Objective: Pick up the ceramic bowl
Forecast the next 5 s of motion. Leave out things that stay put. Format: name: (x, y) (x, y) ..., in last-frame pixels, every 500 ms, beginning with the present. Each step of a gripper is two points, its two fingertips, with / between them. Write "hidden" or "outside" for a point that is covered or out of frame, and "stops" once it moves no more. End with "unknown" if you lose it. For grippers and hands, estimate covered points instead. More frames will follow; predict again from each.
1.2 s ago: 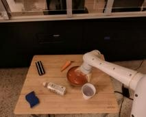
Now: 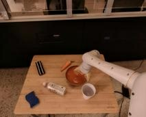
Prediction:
red-brown ceramic bowl: (76, 76) (76, 76) (75, 75) (73, 74) (71, 73) (72, 70) (72, 68) (73, 67) (73, 66) (73, 66) (72, 65)
robot's right gripper: (86, 81)/(75, 73) (86, 81)/(74, 72) (85, 80)/(74, 72) (84, 80)/(76, 73) (81, 78)/(79, 76) (80, 76)/(80, 76) (81, 73)/(80, 73) (81, 72)/(80, 71) (81, 71)/(80, 70) (81, 70)/(80, 70) (81, 69)/(80, 69)

